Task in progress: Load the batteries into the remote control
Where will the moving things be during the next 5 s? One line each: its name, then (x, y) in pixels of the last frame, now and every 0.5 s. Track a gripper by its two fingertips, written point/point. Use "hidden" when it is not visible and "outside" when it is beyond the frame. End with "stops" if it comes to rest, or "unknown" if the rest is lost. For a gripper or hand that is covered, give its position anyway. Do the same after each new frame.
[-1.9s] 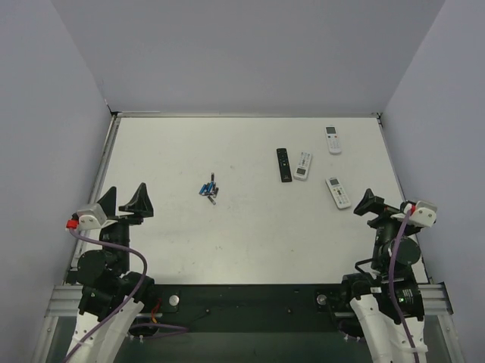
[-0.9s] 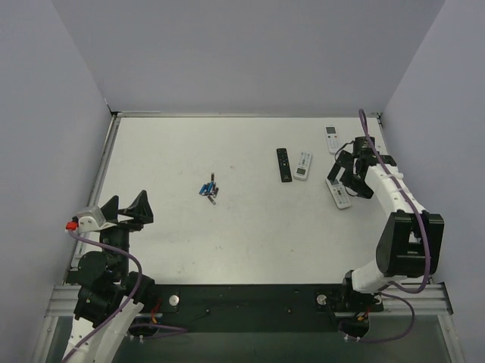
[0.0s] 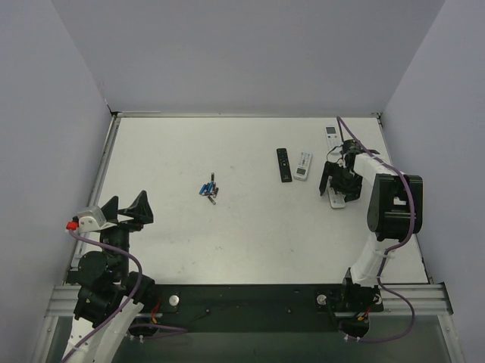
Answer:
white remote with beige back: (336, 193) (321, 190) (285, 190) (248, 195) (228, 195) (222, 194) (218, 199) (213, 200) (209, 201) (208, 201) (216, 195)
robot's left gripper: (116, 197)/(143, 191) (129, 191)/(157, 189) (175, 189)/(197, 190) (212, 186)/(224, 189) (218, 184)/(226, 190) (224, 185)/(227, 186) (220, 188)/(224, 188) (203, 191)/(212, 186) (202, 193)/(211, 187) (202, 195)/(210, 188) (199, 190)/(209, 185)
robot's right gripper: (322, 195)/(342, 201) (321, 198)/(331, 200) (280, 193)/(290, 195) (239, 204)/(245, 203) (224, 201)/(227, 200) (219, 204)/(220, 203) (220, 208)/(222, 206) (220, 222)/(229, 212) (213, 224)/(222, 214) (212, 215)/(215, 212) (226, 207)/(228, 205)

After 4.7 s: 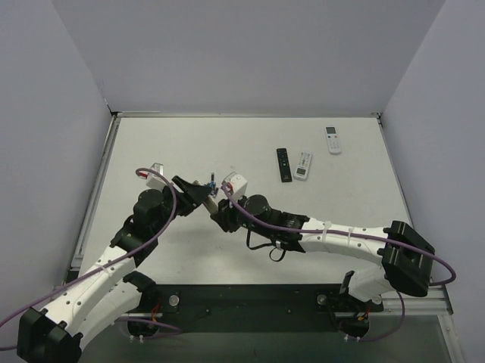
white remote with beige back: (208, 200) (222, 192) (216, 186) (210, 187) (209, 189) (209, 190) (209, 194) (210, 201) (211, 205) stops
beige battery cover: (212, 207) (226, 199) (219, 193) (213, 195) (212, 197) (212, 198) (212, 201) (213, 208) (214, 213) stops
robot's left gripper: (202, 194)/(210, 188) (200, 187)/(207, 183) (206, 177)/(207, 179) (208, 175)/(208, 176) (205, 173)/(205, 175) (205, 173)/(204, 174) (204, 177)/(206, 176) (205, 188)/(207, 185) (208, 192)/(209, 189) (211, 194)/(212, 191) (212, 194)/(213, 191)
robot's right gripper: (212, 214)/(215, 212) (225, 207)/(228, 206) (220, 203)/(221, 203) (214, 204)/(215, 204) (214, 207)/(215, 206) (214, 208)/(214, 207) (221, 211)/(232, 199) (230, 220)/(242, 192) (225, 228)/(230, 198) (221, 225)/(225, 195) (217, 225)/(221, 197)

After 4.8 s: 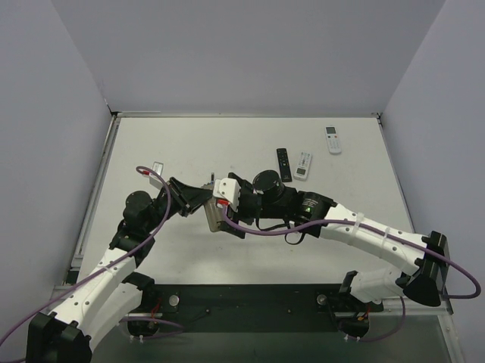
white remote with beige back: (213, 208) (213, 208) (214, 209) (213, 210) (213, 212) (211, 209) (215, 216) stops
robot's left gripper: (212, 194)/(213, 191) (212, 194)/(213, 191) (212, 196)/(214, 193) (212, 197)/(214, 193) (212, 198)/(214, 195) (210, 197)/(212, 194) (214, 202)/(218, 199) (214, 207)/(217, 205) (214, 205)/(218, 202) stops
robot's right gripper: (218, 226)/(222, 197) (217, 225)/(221, 197) (216, 222)/(220, 196) (218, 225)/(222, 198) (216, 227)/(219, 200) (217, 222)/(218, 205) (214, 206)/(216, 197) (220, 218)/(223, 201) (222, 234)/(223, 213) stops

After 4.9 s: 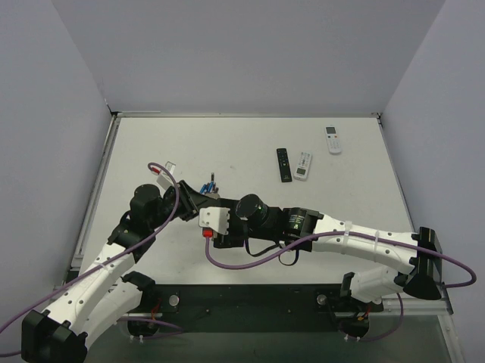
robot's right gripper: (219, 232)/(221, 212) (219, 232)/(221, 213) (216, 232)/(217, 213) (217, 234)/(218, 215) (214, 222)/(217, 209) (214, 221)/(218, 205) (224, 227)/(230, 204) (224, 231)/(230, 207) (222, 232)/(227, 209) (223, 230)/(227, 207) (224, 227)/(228, 207)

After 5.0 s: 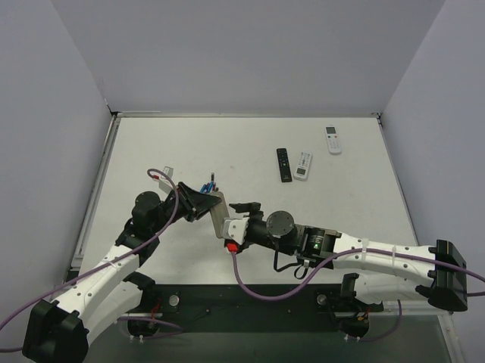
robot's right gripper: (224, 227)/(228, 206) (222, 223)/(226, 204) (225, 212)/(230, 193) (229, 224)/(237, 202) (225, 231)/(231, 209) (223, 229)/(229, 206) (224, 231)/(228, 209) (223, 229)/(227, 206) (222, 233)/(225, 210) (223, 224)/(227, 204) (223, 222)/(226, 202)

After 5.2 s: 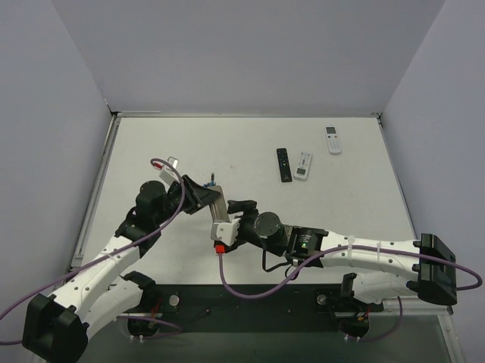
white remote with beige back: (220, 209) (220, 209) (222, 207) (221, 219) (216, 213) (208, 207) (190, 208) (172, 214) stops
beige battery cover: (221, 217) hidden hidden (239, 231) (262, 250) (281, 266) stops
robot's left gripper: (217, 196)/(221, 194) (216, 196)/(221, 194) (217, 197)/(221, 196) (217, 209)/(222, 207) (215, 211)/(220, 209) (201, 196)/(206, 196) (184, 198)/(190, 197) (164, 203)/(172, 203) stops
robot's right gripper: (223, 222)/(227, 203) (226, 220)/(230, 201) (230, 218)/(235, 200) (237, 207)/(243, 191) (247, 213)/(256, 197) (260, 235)/(274, 225) (231, 212)/(242, 204) (213, 202)/(219, 198) (211, 201)/(216, 198) (211, 202)/(214, 200) (210, 203)/(210, 203)

